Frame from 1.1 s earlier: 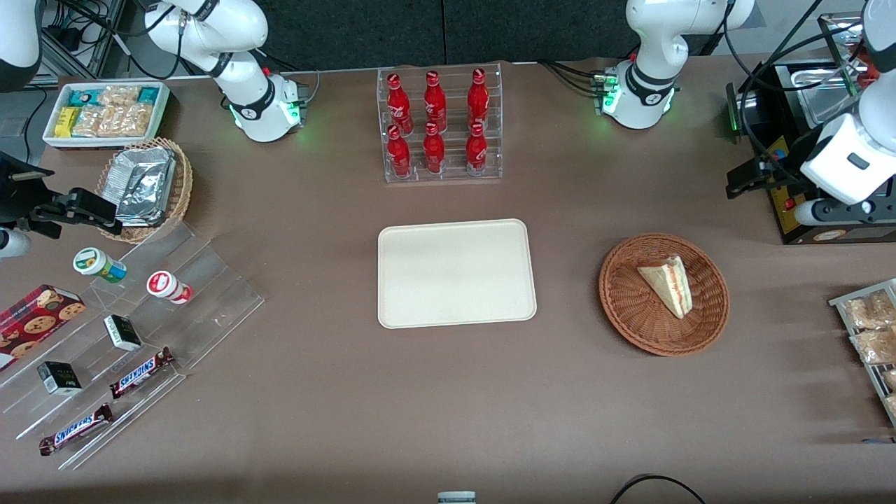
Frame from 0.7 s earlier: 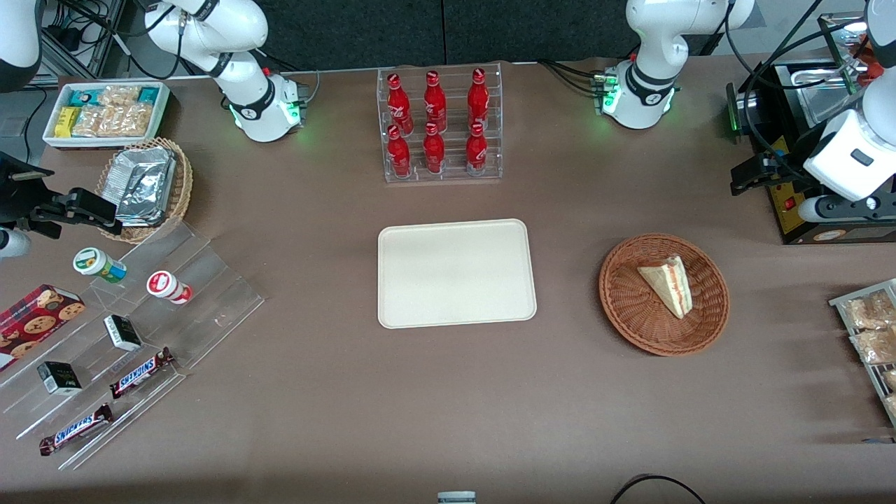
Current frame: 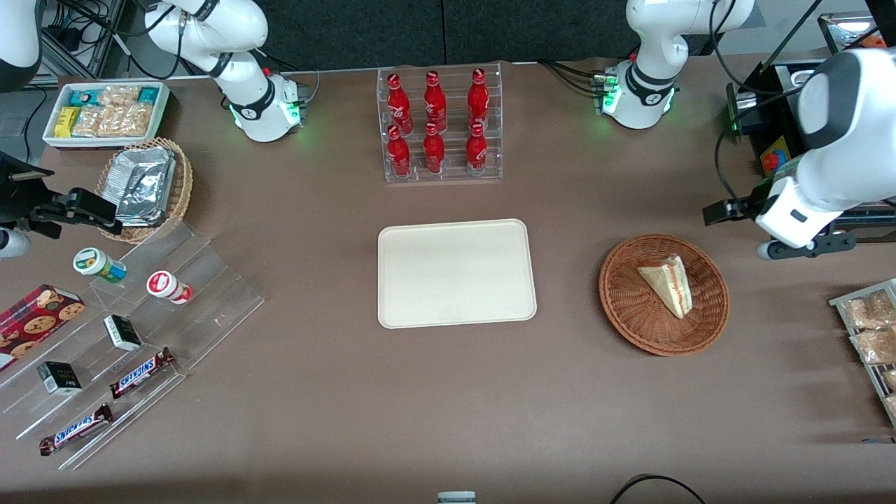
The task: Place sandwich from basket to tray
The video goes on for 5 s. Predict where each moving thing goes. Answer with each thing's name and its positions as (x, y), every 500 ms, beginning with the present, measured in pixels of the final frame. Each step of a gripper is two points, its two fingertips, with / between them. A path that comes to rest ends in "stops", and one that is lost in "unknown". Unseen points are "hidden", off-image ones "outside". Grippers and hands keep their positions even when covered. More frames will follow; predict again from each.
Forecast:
triangular sandwich: (669, 286) (669, 286) (669, 286) (669, 286) (669, 286) (669, 286) (660, 287) (622, 290) (584, 292) (511, 282) (465, 277)
gripper: (708, 220)/(756, 213) (687, 250)/(725, 234) (675, 264)/(708, 246) (669, 280)/(697, 259) (661, 283)/(688, 261) (661, 278)/(676, 266) (659, 278)/(664, 273) (650, 276)/(656, 273) (586, 272)/(593, 270) (501, 262)/(508, 261) (460, 256)/(466, 256)

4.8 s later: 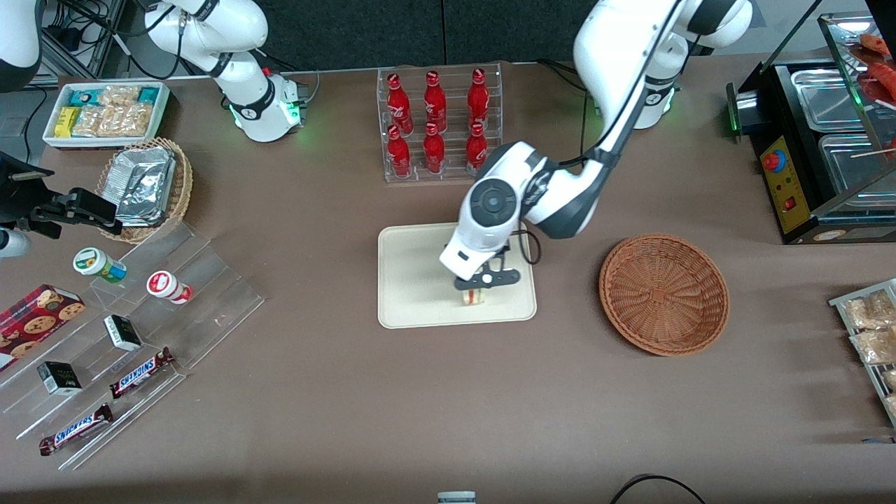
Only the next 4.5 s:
triangular sandwich: (472, 277) (454, 276) stops
gripper: (472, 258)/(478, 257) (451, 259)/(457, 259) (450, 262)/(456, 262) (443, 263)/(463, 261) (433, 266)/(470, 261) (472, 282)/(512, 273) (537, 296)/(579, 290) (607, 294)/(651, 292) (672, 263)/(717, 263) (698, 211)/(751, 213)

